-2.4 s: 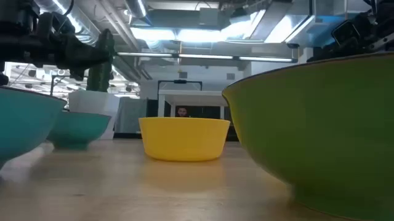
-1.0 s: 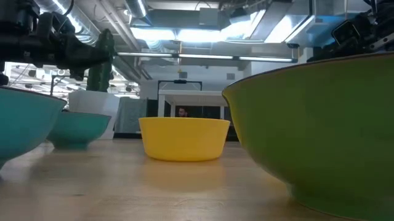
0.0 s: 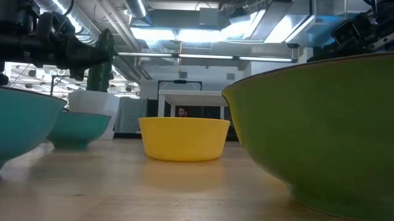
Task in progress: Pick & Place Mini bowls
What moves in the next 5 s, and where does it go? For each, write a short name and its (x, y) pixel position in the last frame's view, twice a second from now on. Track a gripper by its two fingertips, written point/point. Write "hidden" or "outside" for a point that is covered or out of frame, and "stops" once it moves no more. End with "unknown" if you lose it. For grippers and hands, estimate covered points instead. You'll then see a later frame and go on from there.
teal mini bowl: (76, 130) (76, 130) (76, 130) (76, 130) (76, 130) (76, 130) (76, 130) (107, 111) (153, 71) (176, 62) (185, 78)
robot's left gripper: (110, 59)/(109, 57) (110, 59)/(109, 57) (110, 53)/(109, 51) (111, 65)/(111, 64) (112, 80)/(113, 76) (104, 97)/(102, 96) (92, 122)/(89, 121) (92, 125)/(92, 125) (159, 47)/(159, 47) (170, 84)/(170, 84) (175, 84)/(177, 83)
robot's right gripper: (310, 62)/(308, 63) (310, 62)/(308, 63) (310, 63)/(309, 64) (292, 78)/(292, 78) (290, 58)/(290, 59) (288, 32)/(288, 33) (273, 34)/(272, 35) (272, 24)/(272, 25) (266, 36)/(266, 37) (258, 41)/(257, 42) (258, 55)/(259, 56)

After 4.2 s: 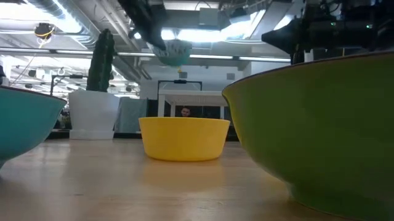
teal mini bowl: (171, 52) (179, 68) (188, 85) stops
robot's left gripper: (165, 52)/(165, 52) (173, 87)/(173, 87) (174, 85)/(178, 83) (176, 48)/(179, 45) (207, 42)/(207, 37) (296, 55)/(297, 55) (346, 110)/(349, 118) (343, 121)/(345, 128) (340, 129)/(340, 130) (285, 77)/(285, 77) (200, 38)/(200, 38)
robot's right gripper: (262, 35)/(262, 36) (257, 51)/(258, 53) (259, 56)/(259, 57) (262, 65)/(262, 66) (315, 93)/(318, 94) (318, 94)/(322, 95) stops

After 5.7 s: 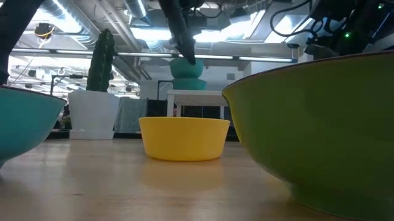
teal mini bowl: (187, 69) (187, 76) (188, 81) stops
teal mini bowl: (18, 125) (18, 125) (18, 125) (18, 125) (19, 125) (22, 120) (56, 59) (134, 54) (193, 60) (191, 70) (188, 76)
robot's left gripper: (193, 65)/(193, 65) (196, 65)/(197, 66) (183, 49)/(184, 50) (119, 44)/(116, 38) (61, 88)/(37, 74) (40, 124)/(21, 122) (97, 64)/(96, 63) (179, 20)/(179, 20) (182, 60)/(182, 60) (176, 69)/(178, 68) (171, 69)/(178, 67)
robot's right gripper: (317, 94)/(320, 95) (315, 93)/(319, 94) (313, 92)/(316, 93) (312, 94)/(315, 95) (293, 82)/(296, 84) (291, 81)/(294, 83) (291, 81)/(294, 83) (291, 80)/(293, 82) (294, 83)/(297, 85) stops

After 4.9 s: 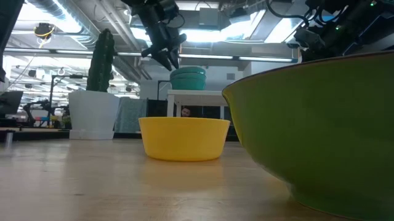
green mini bowl: hidden hidden hidden hidden hidden (208, 75) (226, 62) (223, 77) (223, 80) stops
robot's left gripper: (171, 71)/(177, 69) (165, 49)/(167, 47) (155, 87)/(147, 87) (160, 121)/(151, 125) (158, 118)/(157, 118) (202, 58)/(201, 58) (224, 63)/(224, 63) (222, 69)/(222, 70) (219, 75)/(219, 75) (219, 66)/(219, 70) (201, 22)/(201, 22)
robot's right gripper: (295, 84)/(298, 85) (296, 84)/(299, 86) (291, 85)/(294, 87) (290, 88)/(293, 90) (290, 88)/(293, 90) (290, 88)/(293, 90) (290, 88)/(293, 90) (287, 86)/(290, 87) (286, 85)/(289, 86) (284, 83)/(286, 85) (328, 71)/(329, 74)

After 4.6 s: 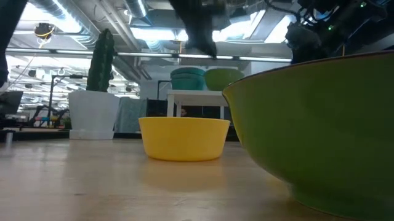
green mini bowl: hidden hidden hidden hidden (288, 10) (253, 25) (223, 58) (222, 70) (223, 75) stops
robot's left gripper: (217, 53)/(216, 59) (194, 29)/(194, 28) (179, 18)/(181, 17) (175, 12)/(178, 11) (173, 14)/(175, 15) (171, 22)/(173, 23) (168, 31)/(170, 31) (165, 35)/(166, 36) (163, 37)/(164, 38) (156, 46)/(157, 47) (160, 44)/(161, 45)
robot's right gripper: (283, 82)/(285, 84) (343, 68)/(343, 72) outside outside (385, 49)/(385, 50) (259, 29)/(260, 29) (237, 66)/(238, 67) (233, 71)/(234, 72) (237, 63)/(244, 67) (287, 51)/(291, 55) (301, 115)/(305, 119)

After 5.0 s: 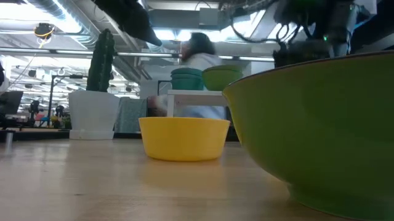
robot's left gripper: (160, 44)/(161, 45) (161, 44)/(162, 45) (158, 49)/(159, 50) stops
robot's right gripper: (301, 115)/(305, 119) (310, 139)/(311, 140) (283, 62)/(284, 62) (279, 70)/(279, 70) (269, 96)/(269, 96) (263, 80)/(271, 82) (237, 58)/(241, 62) (239, 70)/(239, 70) (239, 68)/(239, 68) (233, 40)/(234, 46) (268, 56)/(261, 76)

